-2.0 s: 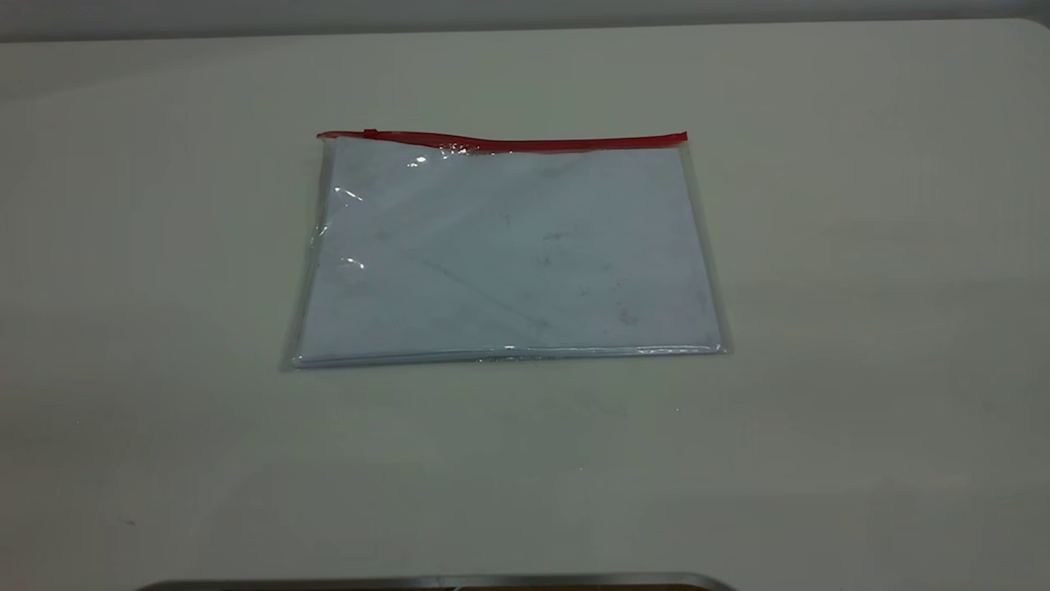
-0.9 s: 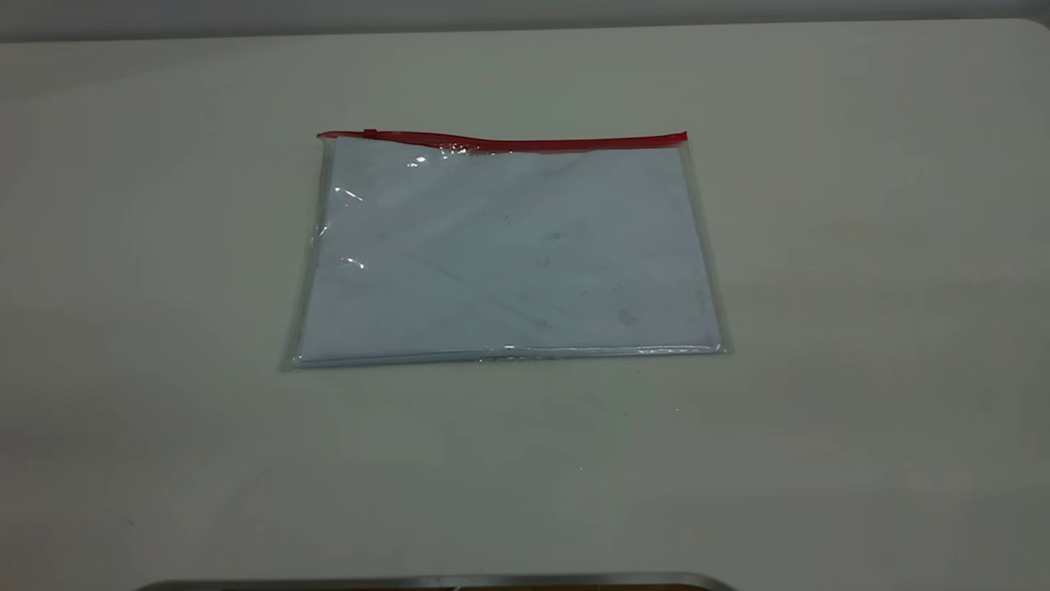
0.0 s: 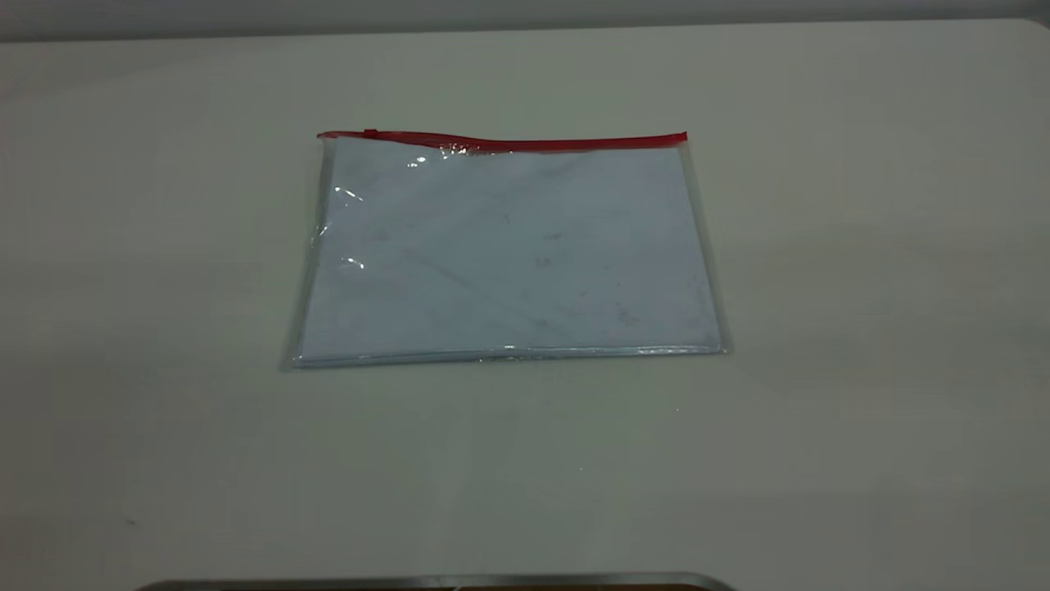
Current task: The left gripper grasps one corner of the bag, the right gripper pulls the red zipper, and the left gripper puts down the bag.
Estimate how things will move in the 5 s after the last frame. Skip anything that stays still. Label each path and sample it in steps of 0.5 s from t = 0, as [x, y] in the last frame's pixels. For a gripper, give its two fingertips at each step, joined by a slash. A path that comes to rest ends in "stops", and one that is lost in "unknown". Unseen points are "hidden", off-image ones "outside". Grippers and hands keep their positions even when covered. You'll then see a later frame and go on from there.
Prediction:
clear document bag with red zipper: [509, 248] [509, 248] [509, 248] [509, 248] [509, 248] [511, 249] [515, 251] [524, 253] [531, 254] [538, 256] [508, 204]
robot's left gripper: outside outside outside/[33, 9] [67, 72]/[133, 79] [237, 121]/[284, 116] [316, 141]/[354, 129] [334, 164]/[370, 151] [371, 151]/[399, 135] [383, 142]/[410, 134] [413, 168]/[422, 166] [408, 76]/[410, 78]
robot's right gripper: outside outside outside outside [558, 0]/[616, 4] outside/[622, 1] outside/[624, 0] outside/[624, 0] outside outside outside

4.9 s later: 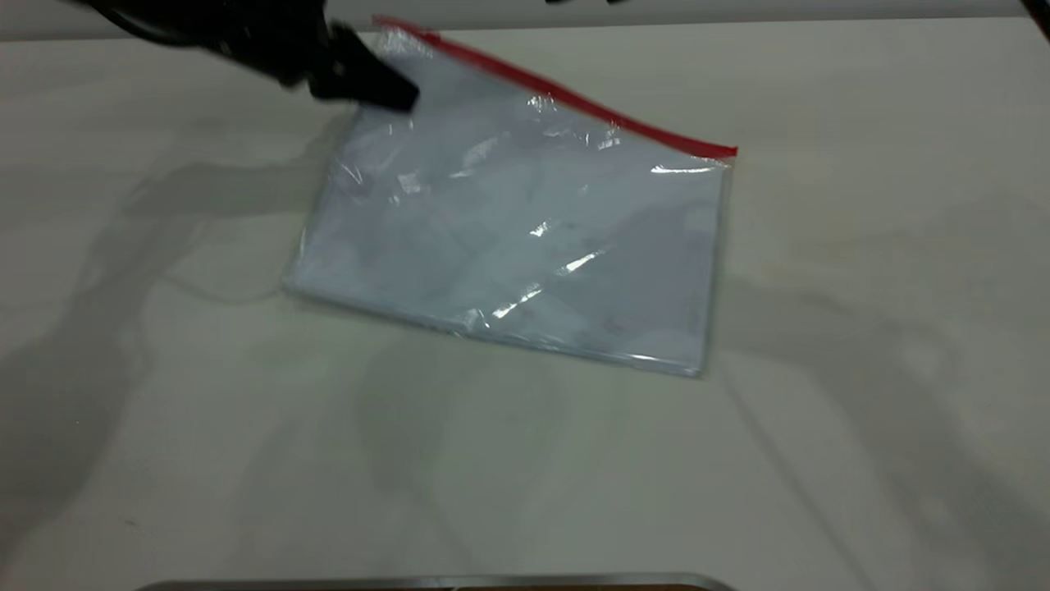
clear document bag with red zipper: [518, 210] [452, 172] [433, 202] [417, 222] [425, 233] [425, 233] [426, 233] [430, 232] [419, 215] [395, 186] [374, 149]
robot's left gripper: [412, 100]/[414, 101] [371, 19]/[370, 22] [370, 48]/[369, 51] [357, 71]/[356, 74] [380, 66]/[378, 70] [381, 65]/[379, 69] [381, 65]/[379, 69] [382, 63]/[381, 67] [396, 31]/[395, 34] outside outside
robot's right gripper: outside outside outside [412, 7]/[448, 4] [398, 16]/[431, 16] [403, 17]/[432, 17] [403, 22]/[427, 21] [416, 23]/[419, 23] [446, 23]/[448, 23] [489, 39]/[491, 39] [504, 66]/[506, 66]

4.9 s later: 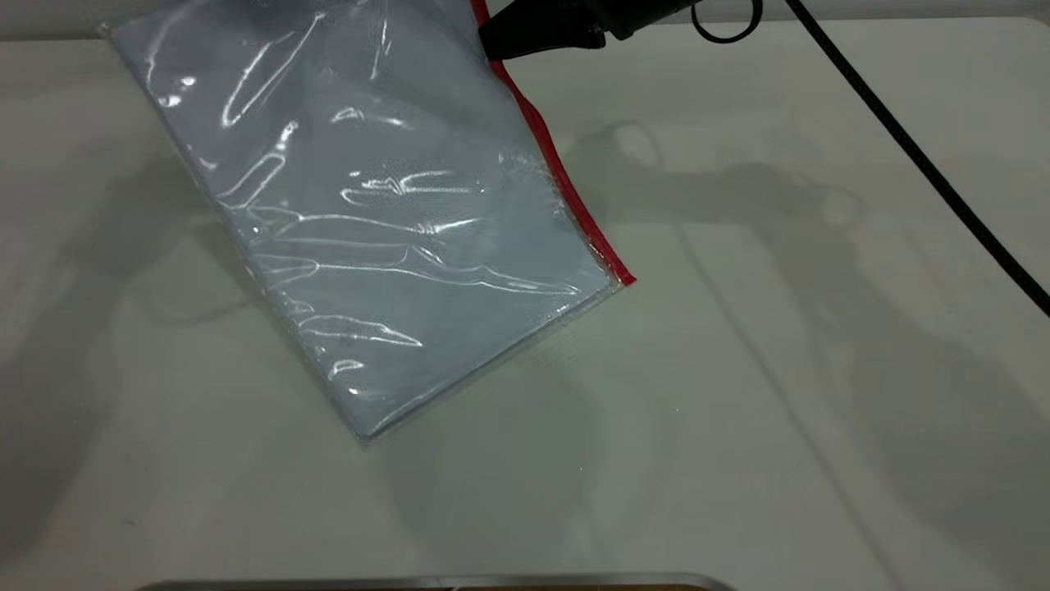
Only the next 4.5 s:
clear document bag with red zipper: [374, 161] [371, 86] [358, 70] [352, 88] [388, 181] [425, 274] stops
robot's left gripper: outside outside outside outside [368, 37]/[377, 31] outside outside outside outside outside
robot's right gripper: [499, 63]/[500, 63] [583, 129]/[585, 128] [648, 191]/[650, 190] [613, 89]/[640, 84] outside outside outside outside outside outside

